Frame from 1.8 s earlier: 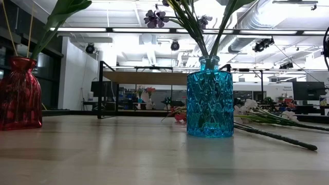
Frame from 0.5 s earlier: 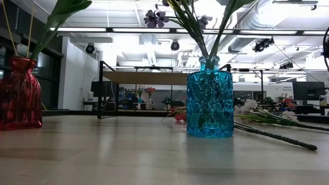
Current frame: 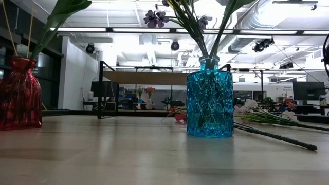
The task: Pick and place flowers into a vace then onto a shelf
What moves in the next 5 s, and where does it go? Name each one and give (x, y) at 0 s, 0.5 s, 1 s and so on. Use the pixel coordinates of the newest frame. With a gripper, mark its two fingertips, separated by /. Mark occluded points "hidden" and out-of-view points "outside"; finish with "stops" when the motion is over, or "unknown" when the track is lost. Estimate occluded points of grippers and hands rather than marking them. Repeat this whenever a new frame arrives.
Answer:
robot's right gripper: outside outside outside outside outside (248, 1)/outside (244, 1)/outside outside outside outside (259, 3)/(258, 4)

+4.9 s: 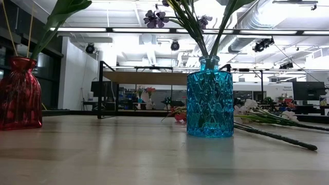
robot's right gripper: outside (279, 39)/(276, 40) (276, 57)/(274, 58) (273, 44)/(271, 47) (272, 46)/(270, 49) (293, 90)/(293, 92) (275, 90)/(277, 92) (275, 90)/(278, 92) (274, 88)/(277, 91) (273, 97)/(283, 101) (257, 106)/(270, 110)

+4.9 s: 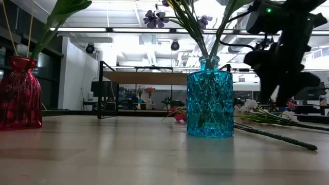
white flower bunch: (275, 116) (278, 116) (280, 115) (286, 113) (293, 104) (284, 78) (256, 37) hidden hidden hidden hidden
robot's right gripper: (262, 104)/(275, 108) (266, 125)/(280, 126) (272, 125)/(280, 126) (301, 126)/(302, 126) (310, 111)/(311, 111) (295, 86)/(296, 86) (253, 44)/(254, 44) outside outside outside outside

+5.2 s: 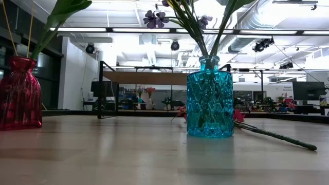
white flower bunch: hidden hidden (218, 12) (210, 20) (211, 26) (211, 29) (211, 32) (215, 34) (217, 37) (218, 39) (218, 40)
purple flower bunch: (191, 33) (191, 33) (191, 33) (190, 32) (191, 31) (193, 28) (194, 28) (195, 28) (198, 29) (200, 30) (201, 30)
broad-leaved flower stem: (222, 32) (222, 32) (222, 32) (222, 32) (223, 31) (226, 29) (227, 29) (229, 30) stops

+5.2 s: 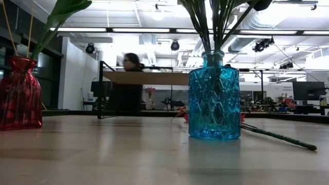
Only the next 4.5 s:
robot's right gripper: outside outside outside outside outside outside outside outside outside outside/(256, 10)

